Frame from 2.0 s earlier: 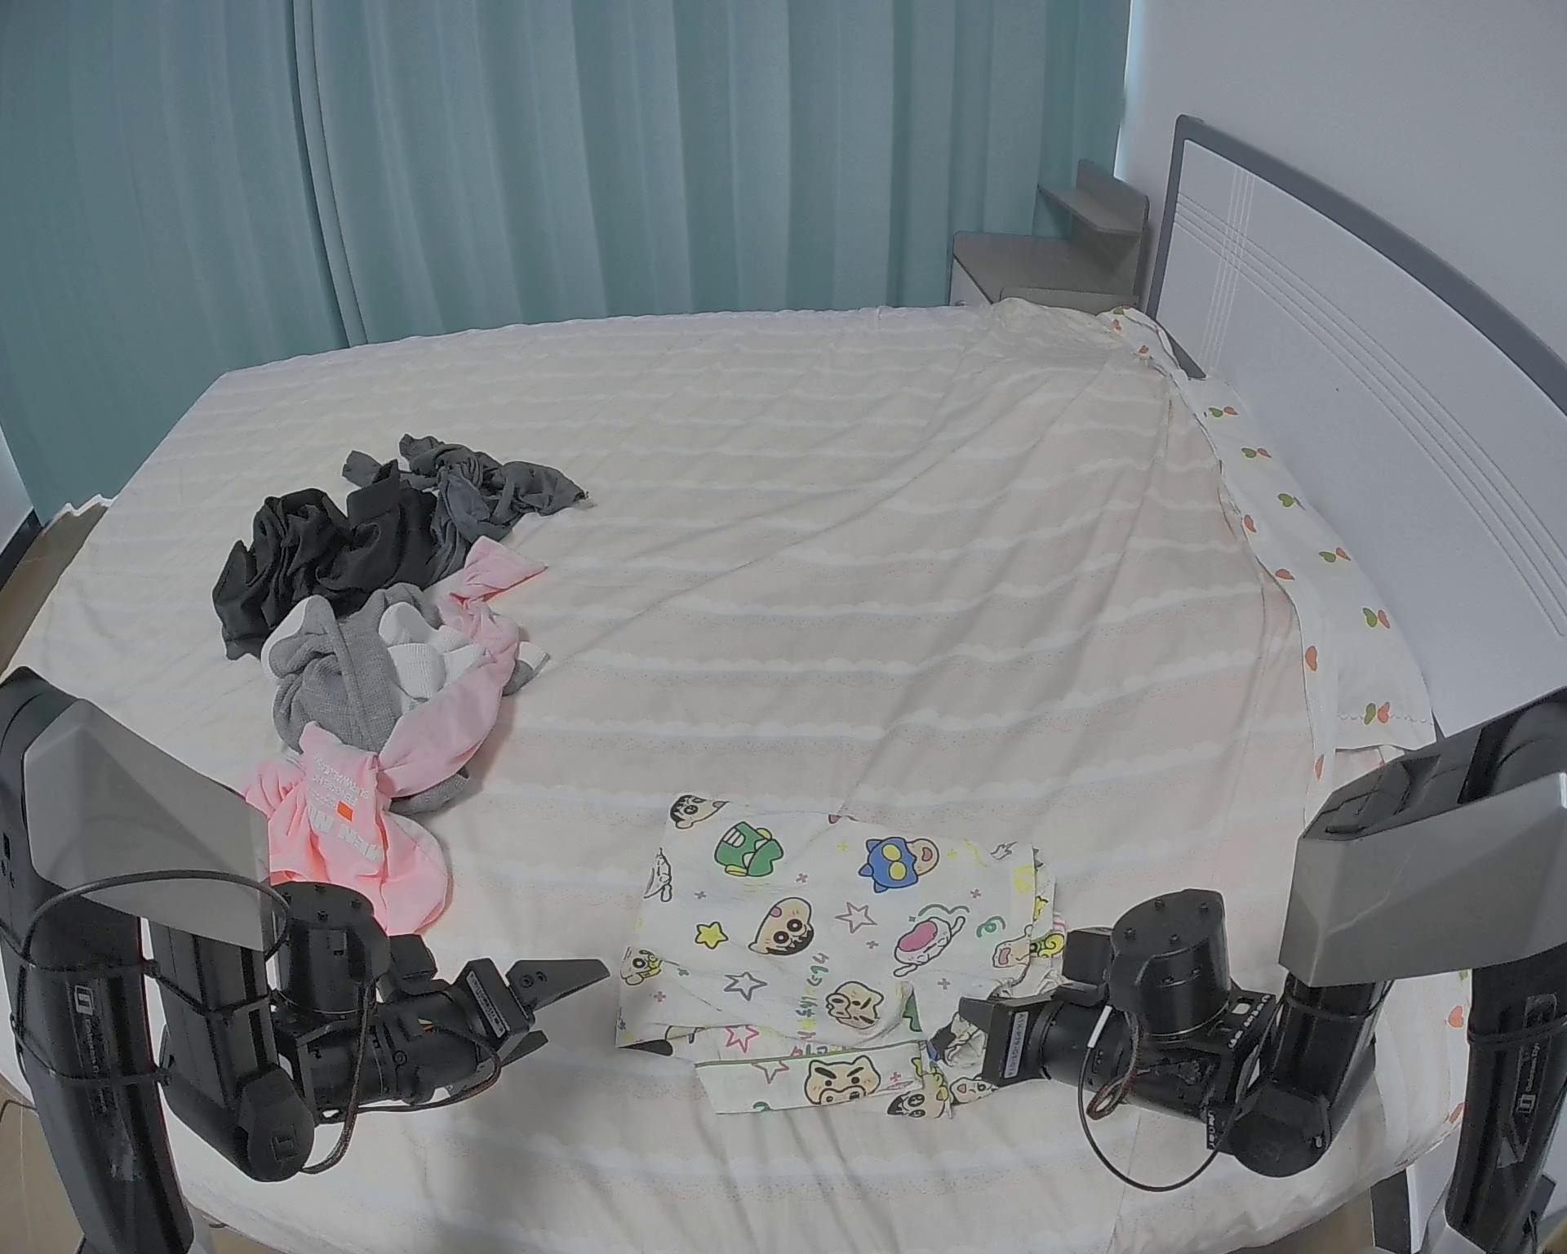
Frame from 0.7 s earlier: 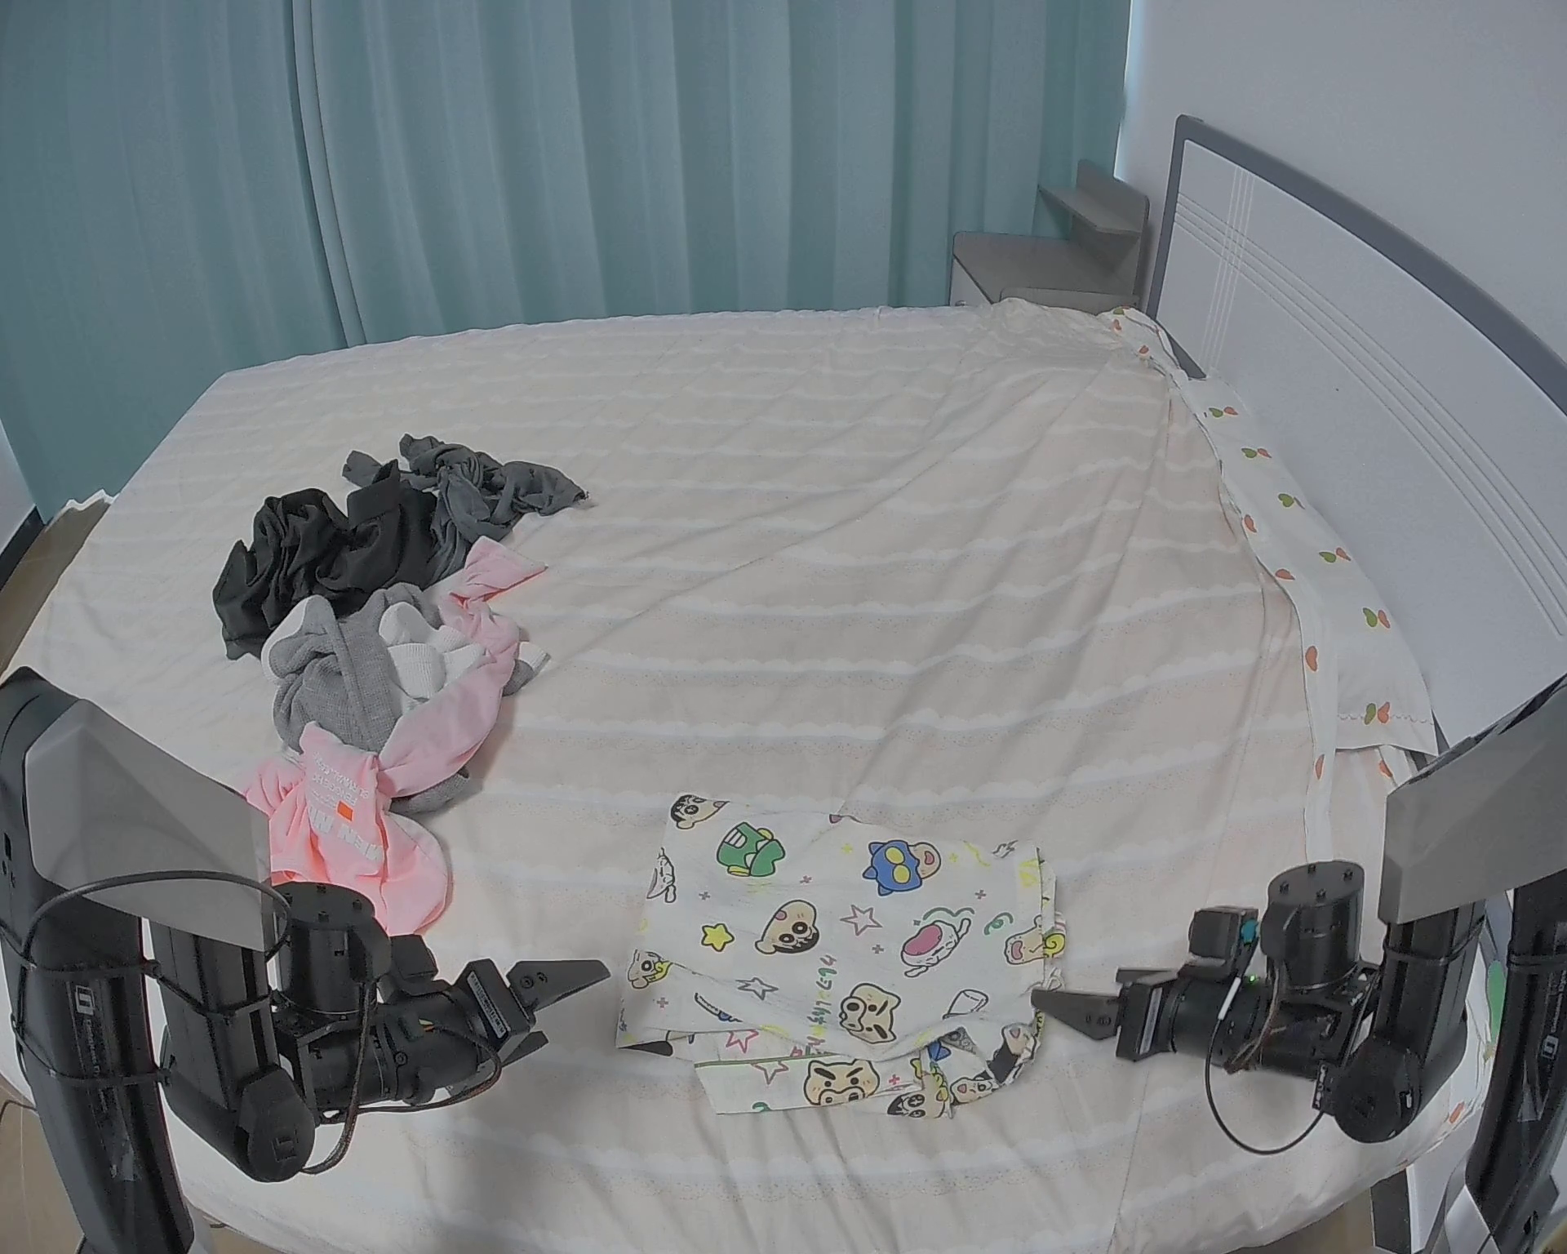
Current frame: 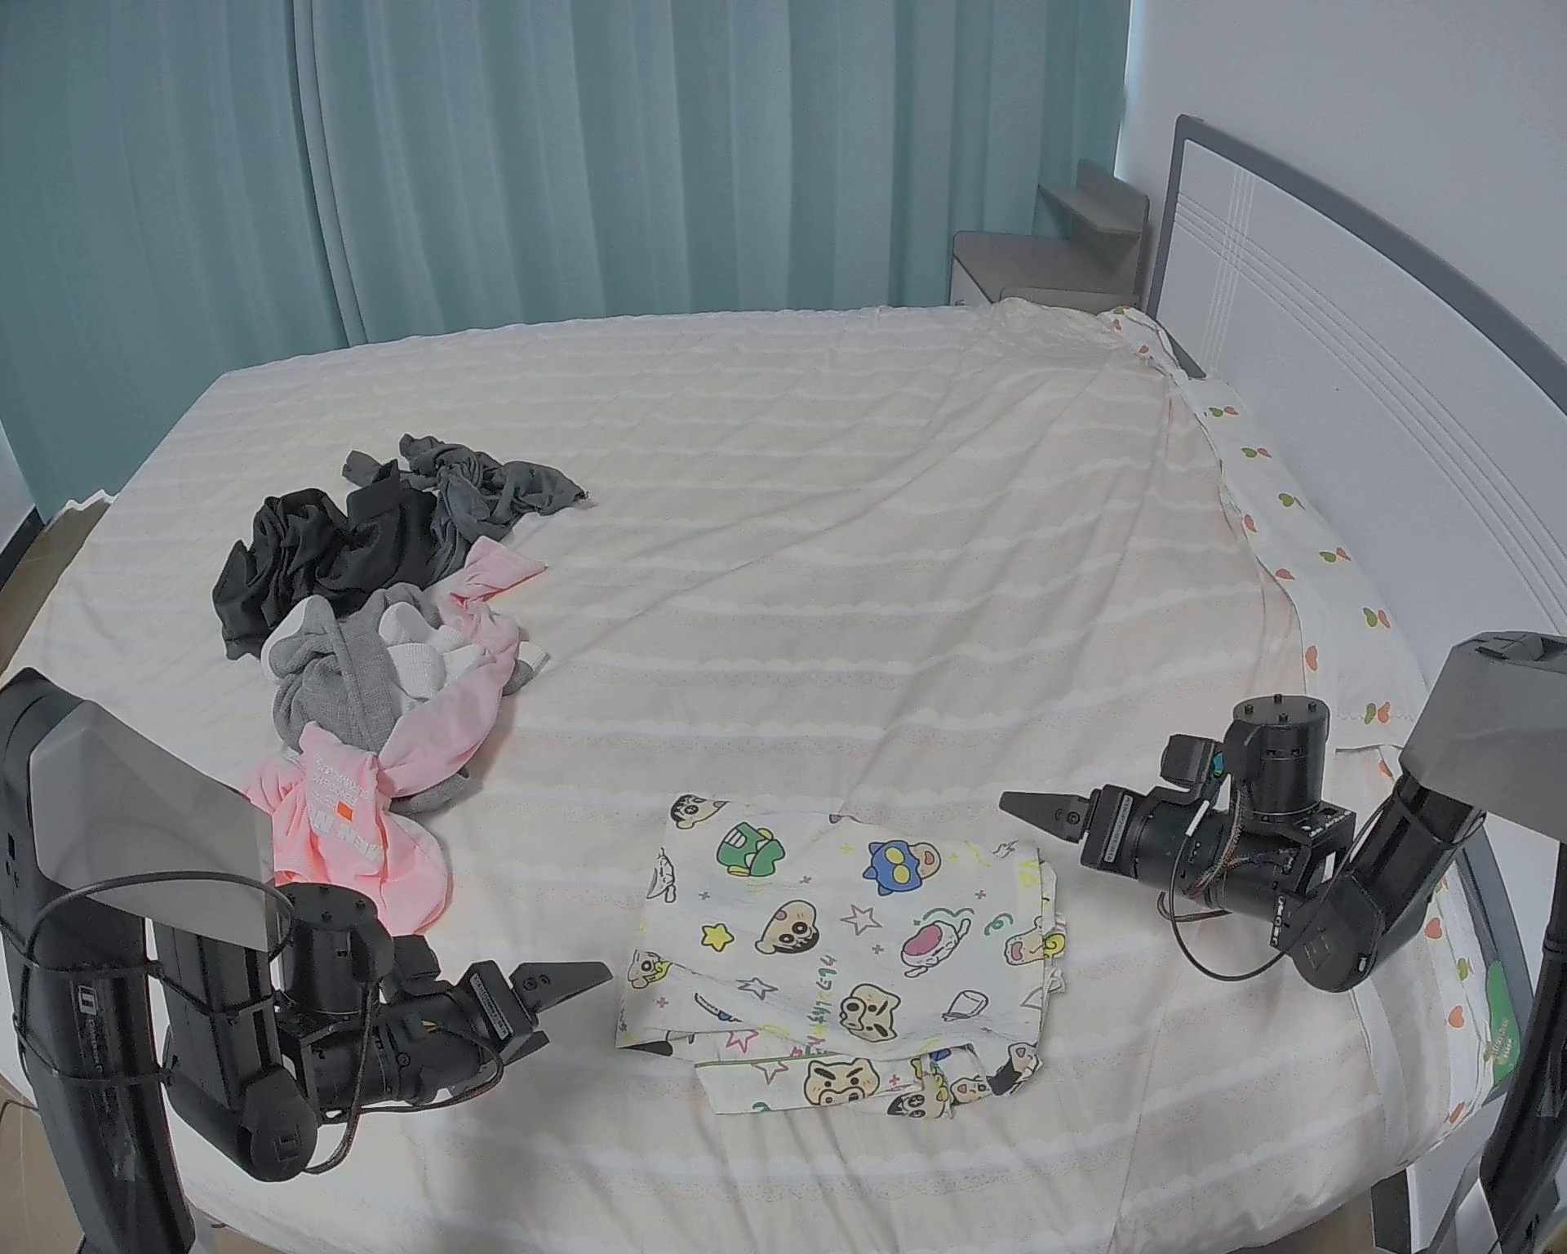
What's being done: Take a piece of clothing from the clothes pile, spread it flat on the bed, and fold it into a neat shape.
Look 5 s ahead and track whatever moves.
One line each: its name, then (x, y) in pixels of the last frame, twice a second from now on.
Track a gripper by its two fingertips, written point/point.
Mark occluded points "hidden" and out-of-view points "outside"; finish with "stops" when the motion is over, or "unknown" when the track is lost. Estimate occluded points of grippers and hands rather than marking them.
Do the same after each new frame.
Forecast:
robot's right gripper: (1002, 790)/(1077, 813) (974, 822)/(1052, 841) (962, 837)/(1041, 853) (994, 850)/(998, 851) (1040, 817)/(1044, 818) (1048, 821)/(1052, 822) (1034, 839)/(1110, 855) (995, 935)/(1073, 940) (964, 977)/(1046, 976) (957, 1004)/(1030, 1000) (1007, 1027)/(1011, 1027)

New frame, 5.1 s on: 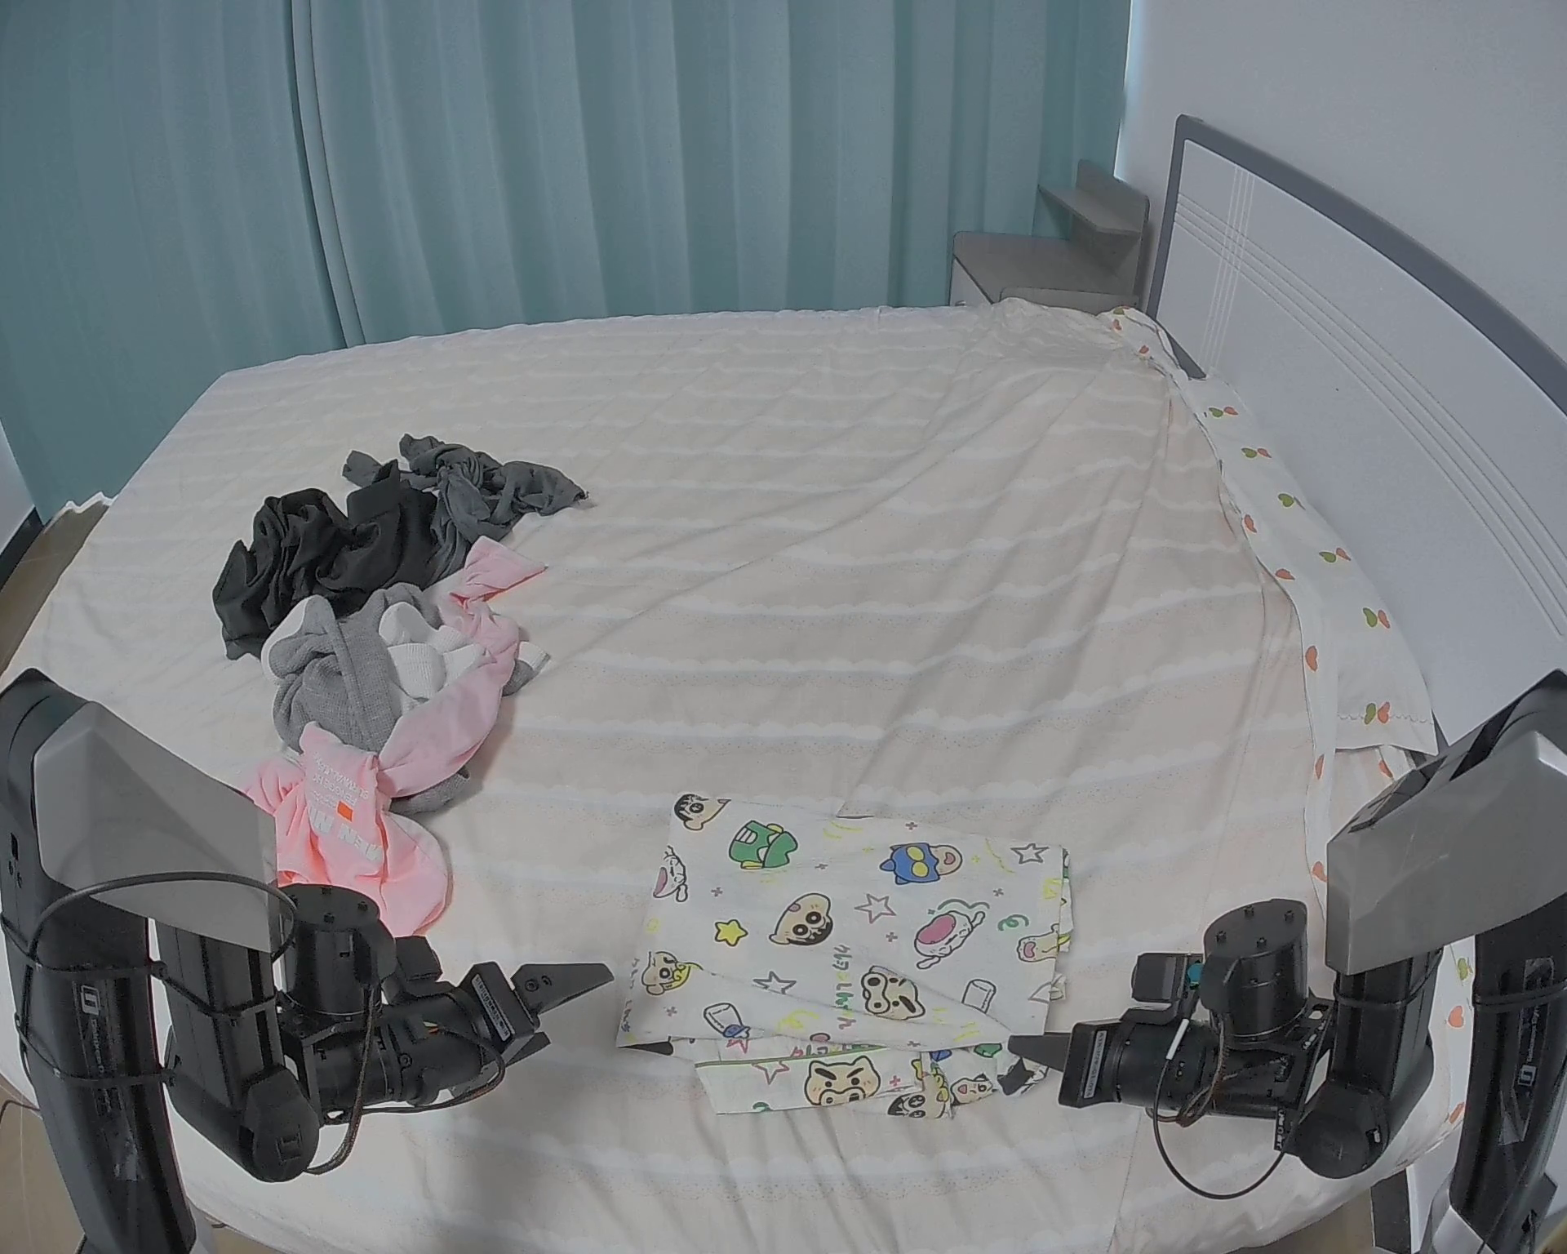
robot's left gripper: (543, 1034)/(601, 973) (541, 1037)/(609, 985) (544, 1042)/(612, 990) (553, 949)/(616, 892) (608, 903)/(676, 857) (644, 921)/(718, 881) (667, 916)/(743, 878) (697, 907)/(713, 899) (695, 910)/(700, 907) (693, 911)/(698, 908) (679, 881)/(685, 878)
robot's right gripper: (1014, 1031)/(1018, 1031) (1039, 1041)/(1042, 1041) (1043, 1069)/(1047, 1068) (1043, 964)/(1104, 957) (1037, 931)/(1103, 943) (1018, 922)/(1083, 944) (973, 923)/(1039, 947) (964, 933)/(1001, 947) (973, 943)/(977, 944) (976, 941)/(979, 942) (978, 926)/(981, 927)

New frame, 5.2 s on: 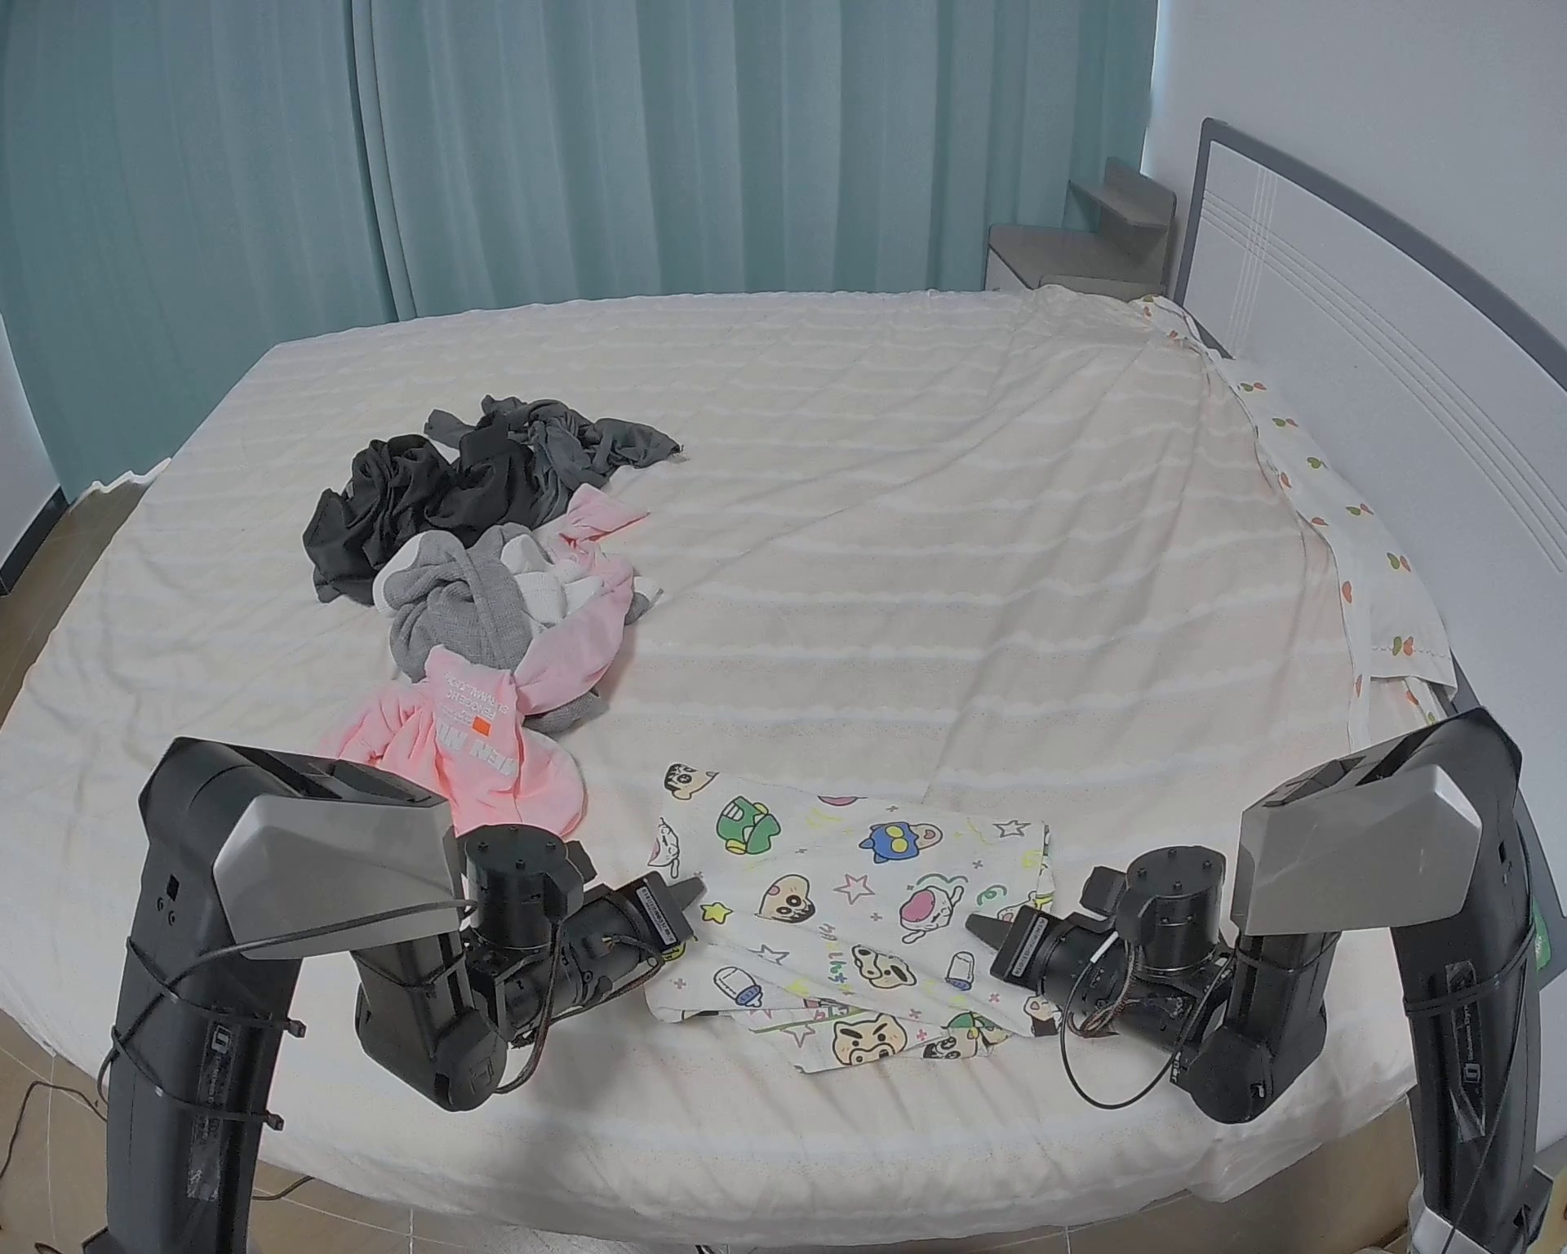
white cartoon print garment: (845, 918) (843, 918) (839, 916) (834, 913) (830, 911) (823, 916) (808, 923) (808, 936) stops
robot's left gripper: (679, 879)/(684, 876) (674, 882)/(680, 879) (668, 874)/(673, 871) (659, 867)/(664, 864) (651, 865)/(656, 862) (640, 876)/(646, 872) (624, 888)/(630, 884) (623, 903)/(640, 894) (572, 900)/(650, 855) (445, 798)/(516, 735) (256, 883)/(320, 829)
robot's right gripper: (979, 906)/(983, 908) (975, 906)/(979, 908) (975, 907)/(979, 909) (976, 903)/(980, 905) (973, 903)/(977, 905) (965, 908)/(969, 909) (955, 913)/(959, 914) (950, 915)/(965, 920) (957, 859)/(1034, 892) (1132, 746)/(1215, 780) (1347, 732)/(1426, 754)

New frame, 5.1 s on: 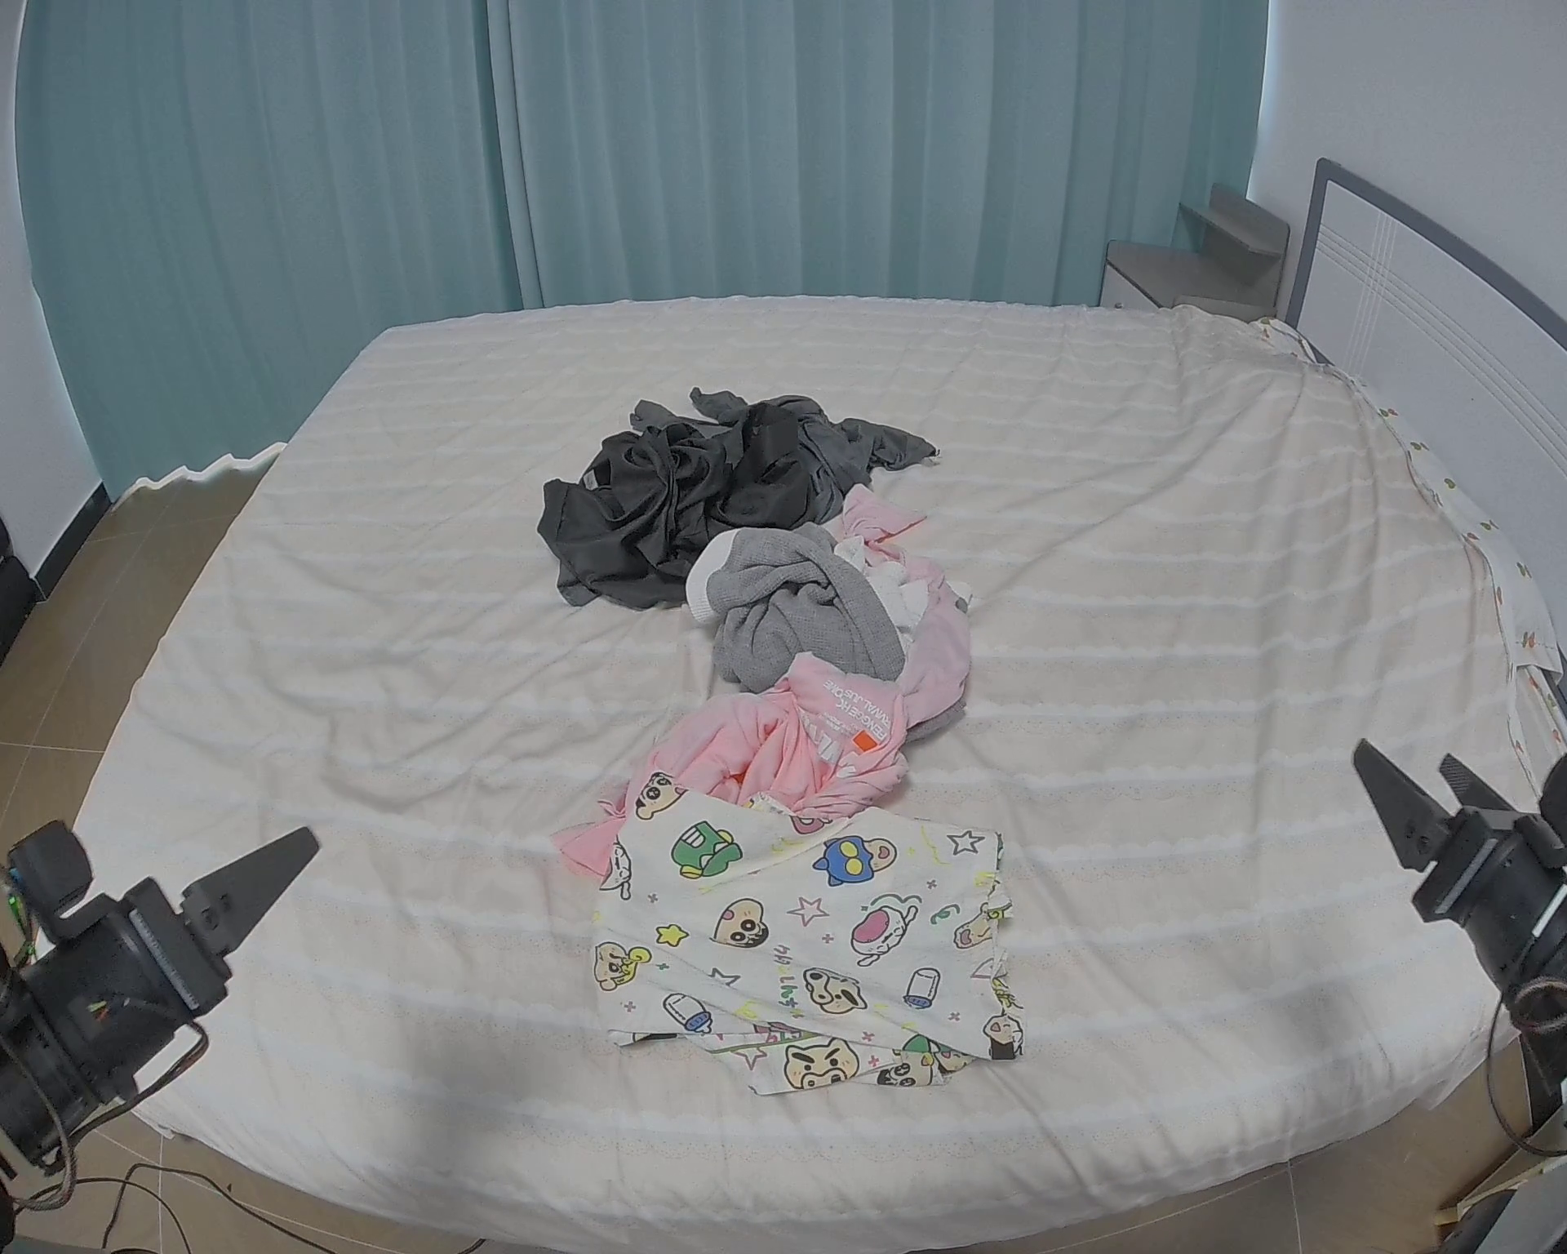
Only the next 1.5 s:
robot's left gripper: (219, 902)/(282, 855) (48, 995)/(108, 1002) (103, 1061)/(202, 1146) (84, 1047)/(191, 1127)
robot's right gripper: (1389, 740)/(1466, 759) (1516, 913)/outside (1465, 1062)/(1545, 985) (1475, 1051)/(1557, 993)

